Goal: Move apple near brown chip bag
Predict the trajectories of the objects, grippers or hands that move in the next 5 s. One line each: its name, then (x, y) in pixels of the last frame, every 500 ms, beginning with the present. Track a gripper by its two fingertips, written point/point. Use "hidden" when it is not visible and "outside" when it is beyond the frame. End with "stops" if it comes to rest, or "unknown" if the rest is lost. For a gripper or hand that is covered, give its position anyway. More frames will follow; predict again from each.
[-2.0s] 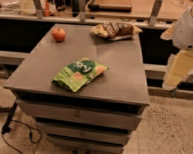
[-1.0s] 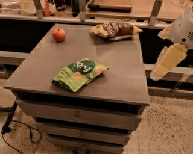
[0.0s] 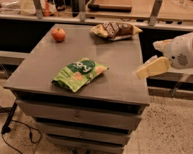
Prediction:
robot gripper: (135, 75)/(154, 44) (124, 69)/(151, 43) (120, 60)/(152, 38) (117, 59)/(150, 37) (111, 62)/(145, 39) (102, 64)/(137, 40) (90, 61)/(124, 40) (76, 59)/(107, 41) (66, 54)/(96, 37) (57, 49)/(90, 31) (49, 43)/(83, 24)

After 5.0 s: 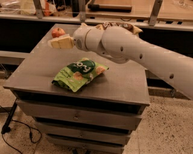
red apple: (58, 35) (58, 35) (58, 35) (58, 34) (58, 34) (59, 34) (60, 32) (63, 31) (68, 30) (75, 31) (80, 32)
robot gripper: (49, 43)/(83, 24) (49, 43)/(80, 25) (49, 42)/(78, 27) (49, 41)/(76, 27) (49, 38)/(73, 27) (50, 36)/(70, 27) (53, 34)/(66, 28) (55, 33)/(70, 27) (61, 32)/(76, 26) (67, 33)/(82, 27) (72, 34)/(88, 29)

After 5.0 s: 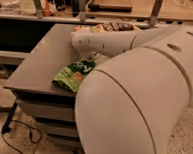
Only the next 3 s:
red apple: (80, 32) (82, 35) (82, 36) (81, 38) stops
robot gripper: (72, 34)/(88, 29) (74, 36)/(90, 31) (74, 36)/(90, 32) (69, 39)/(92, 33) (74, 42)/(102, 35) (83, 46)/(116, 36) (93, 49)/(130, 37)

